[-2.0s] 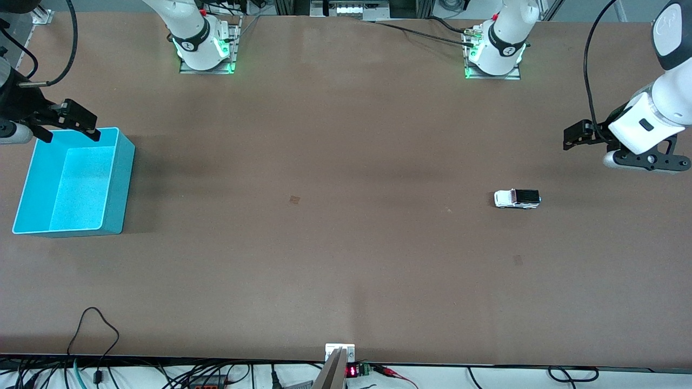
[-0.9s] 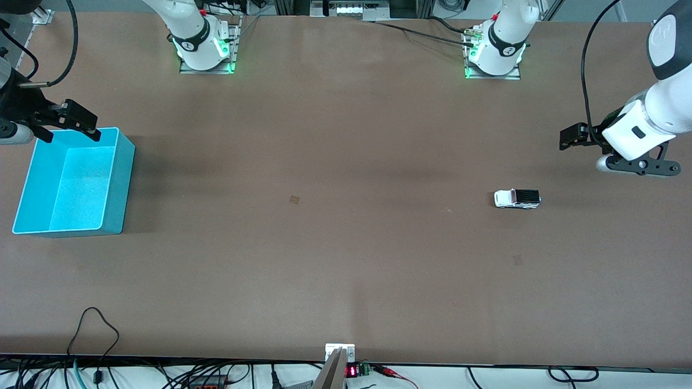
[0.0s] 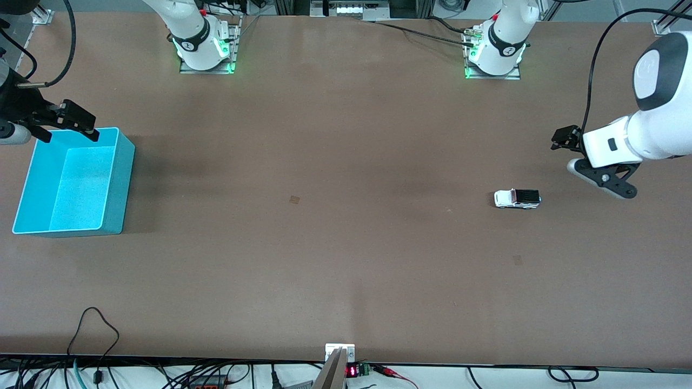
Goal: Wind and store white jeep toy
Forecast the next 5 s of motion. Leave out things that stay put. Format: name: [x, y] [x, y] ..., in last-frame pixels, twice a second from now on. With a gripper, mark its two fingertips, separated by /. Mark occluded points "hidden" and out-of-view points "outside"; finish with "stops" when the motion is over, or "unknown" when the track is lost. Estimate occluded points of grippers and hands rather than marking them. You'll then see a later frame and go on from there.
white jeep toy: [517, 199] [517, 199] [517, 199] [517, 199] [517, 199] [525, 199] [545, 199] [564, 199] [582, 199] [599, 200] [601, 200]
robot's left gripper: [555, 146]/[588, 165] [547, 163]/[565, 190] [535, 174]/[544, 202] [524, 184]/[527, 211] [519, 186]/[521, 208] [519, 191]/[520, 205] [529, 191]/[530, 205] [565, 192]/[567, 206] [590, 193]/[592, 207] [602, 194]/[605, 208] [604, 194]/[607, 208]

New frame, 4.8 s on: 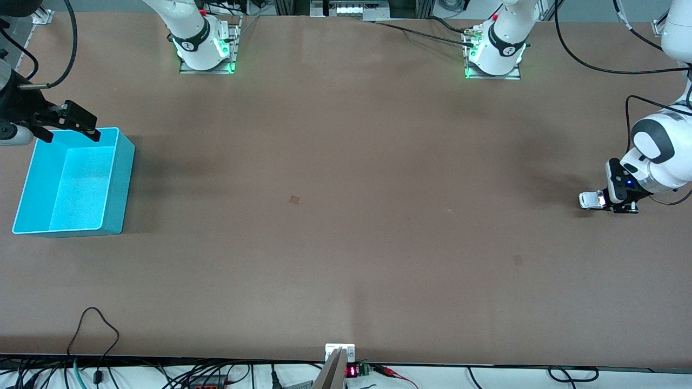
white jeep toy: [601, 200] [600, 199] [593, 198] [567, 198] [515, 197] [429, 196] [323, 193] [219, 191] [149, 189] stops
robot's left gripper: [603, 194]/[606, 208] [600, 191]/[603, 207] [605, 181]/[606, 208] [619, 173]/[621, 203] [611, 168]/[619, 199] [593, 159]/[611, 188] [587, 152]/[622, 168] [595, 161]/[637, 163] [611, 156]/[655, 155] [612, 147]/[656, 147] [589, 144]/[633, 144]
robot's right gripper: [53, 139]/[96, 138] [53, 139]/[96, 138] [53, 139]/[96, 138] [53, 139]/[96, 138] [53, 139]/[96, 138] [53, 139]/[96, 138] [53, 139]/[96, 138] [53, 139]/[96, 138] [53, 139]/[96, 138] [69, 148]/[110, 138] [97, 173]/[124, 147]

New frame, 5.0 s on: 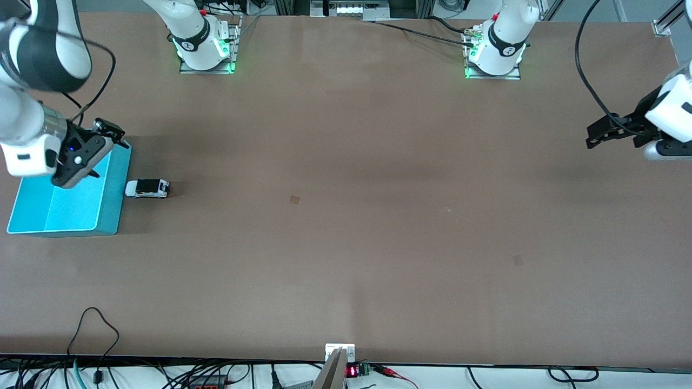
white jeep toy: [147, 189] [147, 189] [147, 189] [147, 189] [147, 189] [149, 190] [152, 194] [149, 206] [118, 204] [86, 189] [77, 177]
robot's left gripper: [590, 144]/[633, 143] [573, 152]/[613, 153] [568, 153]/[608, 154] [572, 149]/[613, 150] [577, 149]/[618, 149] [565, 145]/[608, 147] stops
robot's right gripper: [97, 172]/[124, 146] [115, 199]/[127, 169] [129, 199]/[139, 172] [136, 200]/[146, 173] [141, 203]/[150, 177] [143, 200]/[150, 182] [153, 202]/[158, 188] [145, 215]/[152, 200] [110, 216]/[123, 203] [68, 196]/[85, 189] [65, 181]/[80, 179]

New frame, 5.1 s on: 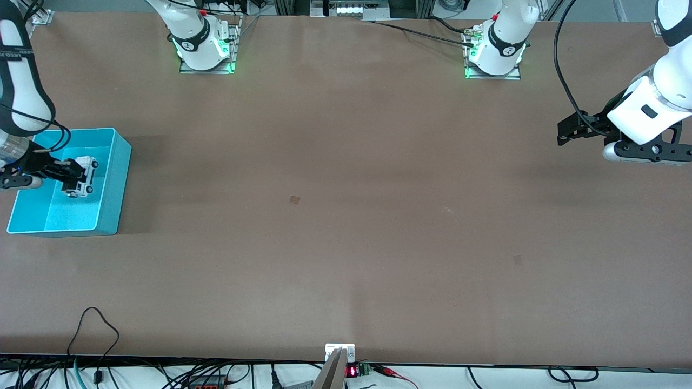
robot's right gripper: [70, 181]/[85, 180] [77, 178]/[91, 178] [77, 176]/[96, 176] [59, 182]/[89, 180] [49, 182]/[84, 173] [41, 186]/[79, 175] [44, 178]/[84, 168] [43, 157]/[84, 150] [39, 133]/[81, 131] [34, 135]/[79, 133] [45, 139]/[90, 137]

